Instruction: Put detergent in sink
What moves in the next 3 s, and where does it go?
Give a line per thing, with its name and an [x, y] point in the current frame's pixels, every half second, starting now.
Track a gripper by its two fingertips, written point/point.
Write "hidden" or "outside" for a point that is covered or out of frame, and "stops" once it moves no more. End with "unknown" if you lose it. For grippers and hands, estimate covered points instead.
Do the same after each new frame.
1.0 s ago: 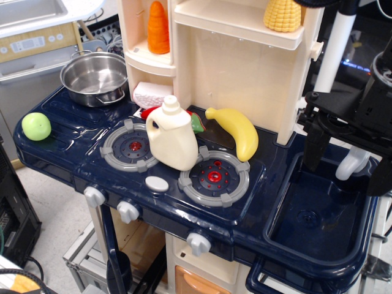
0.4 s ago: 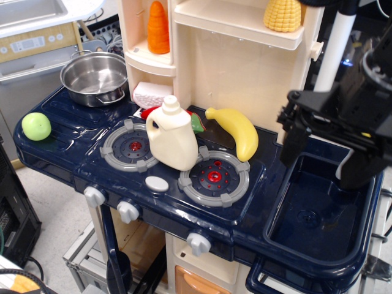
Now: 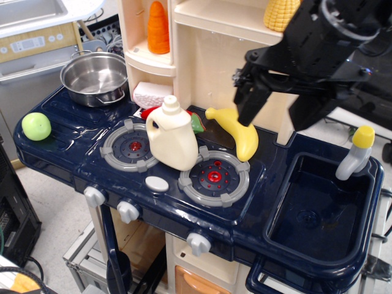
cream detergent bottle: [173, 136] [173, 136] [173, 135] [172, 132] [218, 134] [302, 168] [326, 194]
black robot gripper: [244, 124]/[298, 128] [189, 117]/[231, 108] [172, 131]/[205, 116] [172, 139]/[190, 122] [224, 143]/[236, 124] [309, 174]/[320, 149] [332, 198]/[341, 173]

